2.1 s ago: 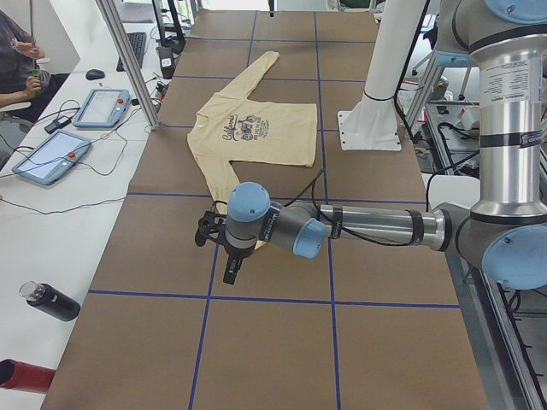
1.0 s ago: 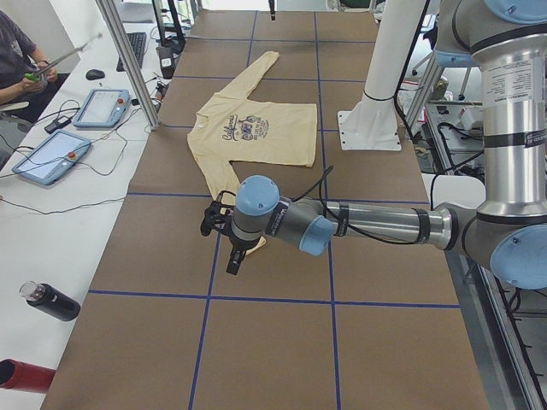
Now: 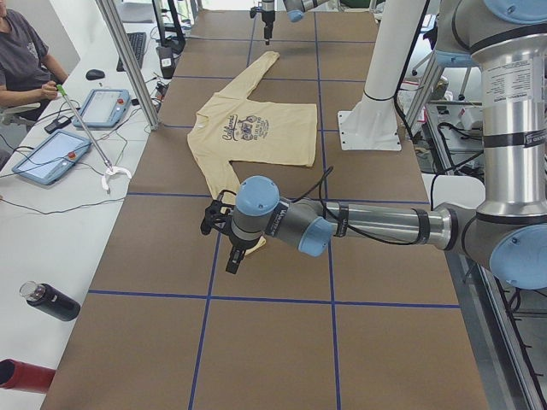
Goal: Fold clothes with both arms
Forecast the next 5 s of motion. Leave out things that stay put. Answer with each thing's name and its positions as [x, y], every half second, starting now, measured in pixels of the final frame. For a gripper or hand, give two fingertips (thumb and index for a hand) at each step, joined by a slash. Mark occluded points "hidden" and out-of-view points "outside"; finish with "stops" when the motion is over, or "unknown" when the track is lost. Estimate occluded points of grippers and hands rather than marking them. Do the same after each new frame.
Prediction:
human hand on the right: [62, 83]/[65, 86] [62, 83]/[65, 86] [62, 82]/[66, 86] [62, 82]/[66, 85] [62, 82]/[66, 85] [62, 82]/[66, 85] [62, 82]/[66, 85] [62, 81]/[66, 84] [61, 77]/[68, 76] [39, 60]/[42, 58] [17, 44]/[17, 40]
robot's right gripper: [268, 46]/[271, 40] [267, 51]/[271, 45] [268, 53]/[271, 47] [268, 55]/[271, 49] [269, 56]/[271, 51] [269, 55]/[269, 54] [262, 54]/[262, 54] [245, 75]/[245, 75] [226, 104]/[226, 104] [220, 119]/[220, 119] [219, 129]/[219, 129]

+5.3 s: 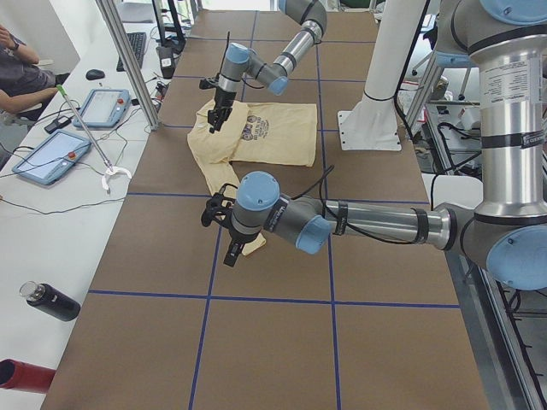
robot's left gripper: [231, 259]/[244, 233] [238, 257]/[249, 232] [238, 264]/[248, 240] [240, 258]/[247, 238] [245, 255]/[249, 242] [245, 257]/[250, 243] [245, 257]/[249, 243] [245, 257]/[249, 243] [244, 257]/[248, 244] [246, 248]/[246, 248] [240, 202]/[240, 202]
robot's right gripper: [212, 133]/[217, 131] [210, 125]/[223, 122] [234, 95]/[245, 92] [244, 81]/[253, 77] [245, 81]/[254, 77] [245, 81]/[255, 77] [246, 82]/[255, 78] [247, 83]/[256, 79] [247, 84]/[257, 80] [247, 83]/[257, 79] [248, 76]/[257, 72]

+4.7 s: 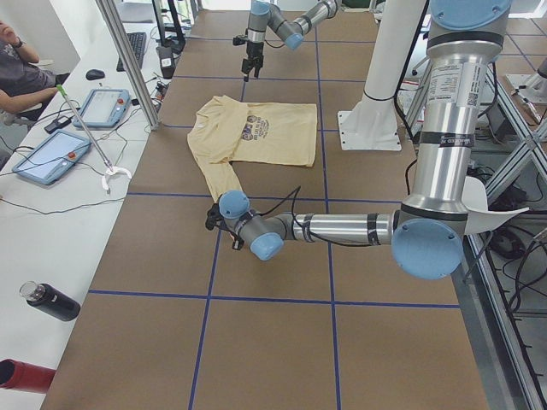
yellow long-sleeve shirt: [247, 140] [247, 137] [248, 133] stops
human hand on the right: [5, 30]/[1, 23] [15, 35]/[15, 33] [24, 40]/[28, 42] [32, 45]/[39, 50] [32, 47]/[40, 52] [22, 40]/[26, 41] [10, 32]/[10, 28] [4, 28]/[1, 22] [4, 30]/[1, 24] stops
robot's left gripper: [244, 240]/[245, 240] [239, 180]/[239, 179] [242, 108]/[242, 108] [232, 65]/[232, 65] [238, 71]/[237, 70] [239, 76]/[238, 73] [245, 82]/[240, 65] [252, 106]/[249, 88] [252, 113]/[250, 95] stops
robot's right gripper: [247, 82]/[256, 79] [249, 71]/[257, 67] [253, 61]/[259, 55] [255, 59]/[260, 53] [255, 59]/[260, 53] [256, 59]/[261, 53] [261, 67]/[267, 61] [283, 95]/[292, 90] [300, 105]/[310, 101] [307, 109]/[317, 104] [308, 107]/[318, 102]

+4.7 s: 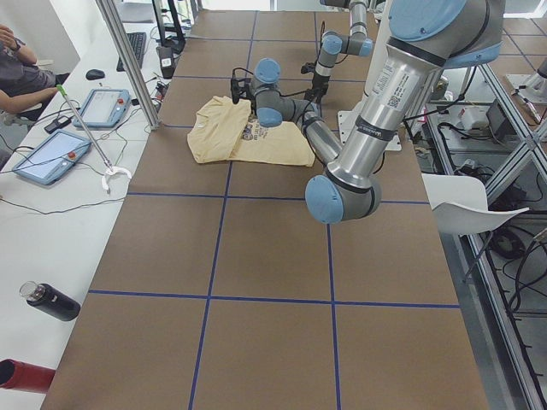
human hand on the right: [5, 32]/[1, 27] [5, 32]/[1, 26] [6, 31]/[1, 26] [6, 31]/[1, 25] [23, 45]/[23, 42] [41, 60]/[45, 59] [55, 72]/[62, 74] [59, 78]/[64, 81] [62, 82]/[66, 85] stops
robot's left gripper: [252, 115]/[250, 97] [252, 116]/[250, 99] [252, 117]/[250, 100] [252, 118]/[250, 100] [252, 118]/[250, 100] [260, 136]/[257, 119] [293, 156]/[287, 140] [312, 159]/[305, 145] [317, 162]/[310, 149] [317, 163]/[311, 152] [315, 160]/[313, 156]
robot's right gripper: [307, 108]/[317, 104] [309, 107]/[319, 102] [311, 108]/[318, 104] [312, 108]/[317, 105] [314, 106]/[314, 106] [317, 101]/[317, 100] [322, 98]/[322, 98] stops

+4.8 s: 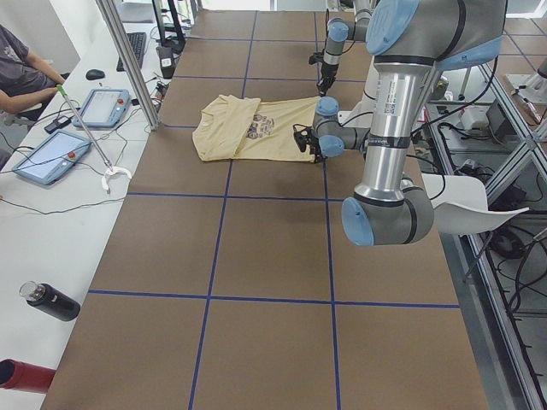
yellow long-sleeve shirt: [256, 129] [260, 129] [263, 128] [263, 128] [257, 129] [251, 130] [245, 130] stops
human hand on the left: [56, 89]/[59, 92] outside outside outside outside [56, 89]/[59, 92] [56, 89]/[59, 92] [54, 87]/[57, 90] [41, 73]/[45, 73] [28, 59]/[33, 56] [26, 59]/[31, 57]
robot's left gripper: [316, 163]/[311, 153] [315, 158]/[314, 158] [323, 154]/[323, 154] [334, 143]/[334, 143] [308, 130]/[308, 130] [265, 136]/[265, 136] [242, 138]/[242, 138] [228, 149]/[228, 149] [220, 157]/[220, 157] [218, 159]/[217, 158] [208, 158]/[206, 153]
robot's right gripper: [323, 98]/[323, 98] [323, 98]/[323, 98] [323, 97]/[323, 97] [329, 90]/[329, 90] [308, 90]/[308, 90] [268, 84]/[268, 84] [244, 84]/[244, 84] [232, 92]/[232, 92] [228, 99]/[228, 99] [225, 101]/[226, 101] [216, 99]/[226, 93]

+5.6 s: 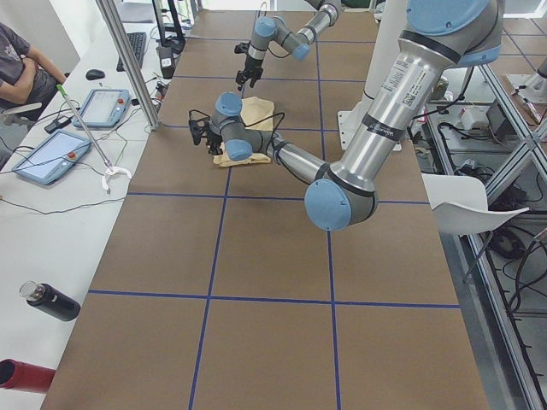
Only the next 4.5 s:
yellow long-sleeve shirt: [243, 132] [243, 132] [243, 132] [243, 132] [243, 132] [248, 128] [254, 125] [267, 122] [281, 119] [291, 117]
human hand on the left: [25, 61]/[29, 58] [36, 71]/[40, 71] [47, 81]/[51, 83] [56, 89]/[59, 92] stops
robot's left gripper: [211, 152]/[209, 145] [216, 143]/[216, 135] [215, 144]/[215, 135] [212, 148]/[212, 139] [212, 149]/[212, 141] [212, 150]/[213, 141] [222, 140]/[223, 131] [239, 124]/[239, 113] [263, 135]/[261, 114] [286, 142]/[283, 125]
robot's right gripper: [240, 91]/[251, 88] [249, 95]/[260, 92] [256, 96]/[268, 93] [265, 103]/[276, 99] [269, 104]/[276, 102] [273, 102]/[273, 102] [289, 92]/[289, 92] [331, 96]/[331, 96] [340, 97]/[346, 93] [307, 82]/[319, 77]

